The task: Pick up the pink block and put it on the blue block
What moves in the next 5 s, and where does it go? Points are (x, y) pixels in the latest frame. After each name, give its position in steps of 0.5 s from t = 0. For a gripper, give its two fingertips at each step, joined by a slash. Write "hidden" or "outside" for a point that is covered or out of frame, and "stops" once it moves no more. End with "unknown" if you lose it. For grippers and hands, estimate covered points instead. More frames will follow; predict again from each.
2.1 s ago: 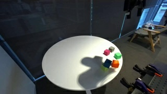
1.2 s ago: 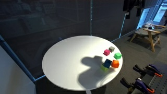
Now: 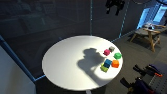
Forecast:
gripper: (117, 16)/(108, 15) (114, 20)/(107, 19) (115, 24)/(108, 24) (114, 27)/(108, 28) (114, 30)/(108, 31) (114, 30)/(108, 32) (113, 32)/(107, 34) (113, 35)/(107, 37) (114, 39)/(108, 41) (113, 41)/(107, 43) (112, 44)/(107, 46)

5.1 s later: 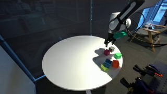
pink block: (107, 52) (107, 52) (107, 52) (107, 52) (107, 52) (107, 52) (107, 52) (107, 52) (108, 52) (108, 49) (108, 46)
gripper: (112, 45)/(107, 47) (112, 47)/(106, 49) (112, 47)/(106, 49) (112, 48)/(107, 50) (111, 49)/(106, 51) (110, 49)/(105, 52) (110, 50)/(105, 52) (109, 51)/(105, 53) (109, 51)/(106, 53) (110, 48)/(107, 50) (109, 45)/(106, 47)

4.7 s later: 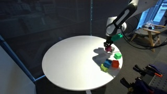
pink block: (108, 48) (107, 45) (108, 45) (109, 44) (111, 45) (112, 46) (113, 46) (113, 46) (112, 46) (111, 47) (111, 49)
gripper: (109, 47)/(107, 49) (109, 45)/(106, 46) (109, 43)/(106, 45) (110, 43)/(108, 45) (113, 44)/(111, 46) (114, 45)/(112, 47) (114, 45)/(112, 47) (114, 45)/(112, 47) (112, 45)/(110, 47) (111, 45)/(110, 48) (111, 47)/(110, 50)

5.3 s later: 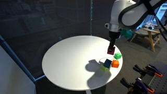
pink block: (111, 50) (110, 52) (110, 53) (111, 54) (111, 55) (110, 56) (110, 57) (110, 57) (110, 58) (110, 59) (110, 60)
gripper: (111, 49)/(110, 52) (111, 50)/(110, 53) (110, 51)/(109, 54) (111, 52)/(110, 55) (111, 53)/(110, 57) (111, 55)/(110, 58) (110, 55)/(110, 59) (110, 56)/(110, 59) (110, 56)/(110, 60) (111, 55)/(110, 60) (111, 54)/(110, 60)

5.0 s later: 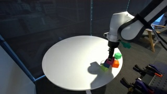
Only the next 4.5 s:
gripper: (111, 54)/(110, 60) (111, 53)/(110, 59) (113, 50)/(110, 55) (116, 47)/(112, 52) (121, 45)/(115, 49) (124, 40)/(117, 45) (127, 36)/(119, 40) (128, 34)/(121, 38) stops

